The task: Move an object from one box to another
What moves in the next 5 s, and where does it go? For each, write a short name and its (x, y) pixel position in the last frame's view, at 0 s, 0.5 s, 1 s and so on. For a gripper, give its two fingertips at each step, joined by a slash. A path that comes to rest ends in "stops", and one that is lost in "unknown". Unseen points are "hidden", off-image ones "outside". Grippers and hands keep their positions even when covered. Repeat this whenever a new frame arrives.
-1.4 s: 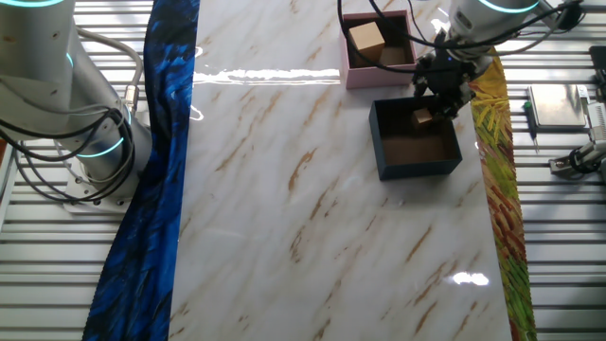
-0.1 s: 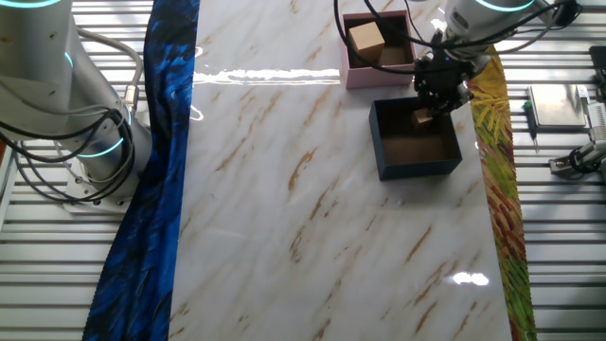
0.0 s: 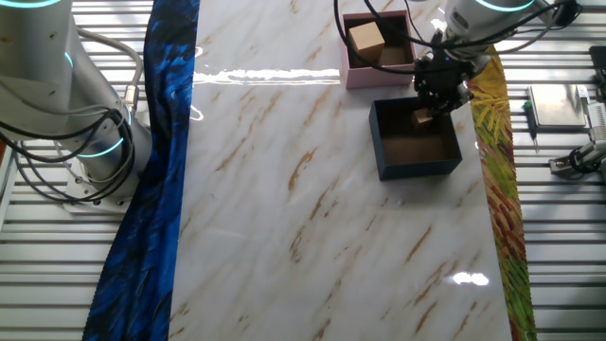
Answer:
gripper: (422, 105)/(428, 112) (419, 104)/(432, 118) (418, 111)/(430, 124) (421, 113)/(434, 126) (421, 112)/(434, 126) (415, 110)/(428, 123) (414, 110)/(427, 124) (414, 111)/(427, 124) (414, 108)/(428, 123) (410, 103)/(429, 123) (408, 101)/(427, 120)

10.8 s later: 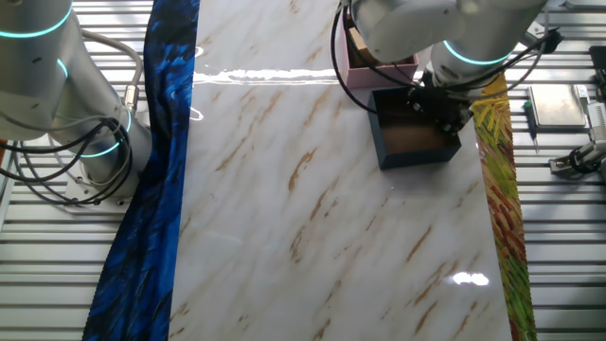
gripper: (420, 120)/(435, 131) (415, 105)/(433, 119) (414, 97)/(437, 113) (416, 97)/(436, 112) (420, 103)/(430, 110) (418, 103)/(428, 111) (419, 106)/(419, 106) (416, 107)/(416, 107) (414, 103)/(421, 108) (411, 101)/(425, 111) (411, 101)/(426, 111)

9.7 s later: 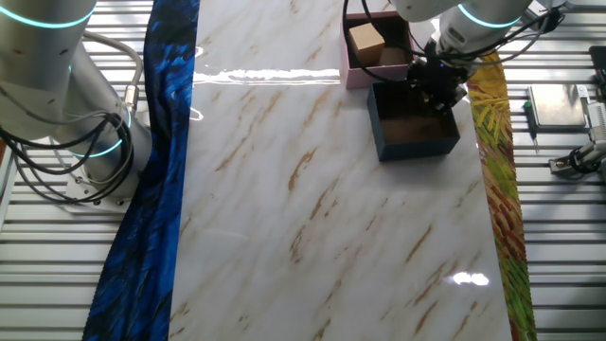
gripper: (413, 100)/(426, 112) (414, 99)/(428, 111) (414, 101)/(427, 113) (417, 104)/(424, 111) (419, 109)/(419, 109) (421, 103)/(421, 103) (430, 94)/(430, 94) (430, 93)/(430, 93) (430, 93)/(430, 93) (425, 99)/(425, 99) (424, 99)/(424, 99)

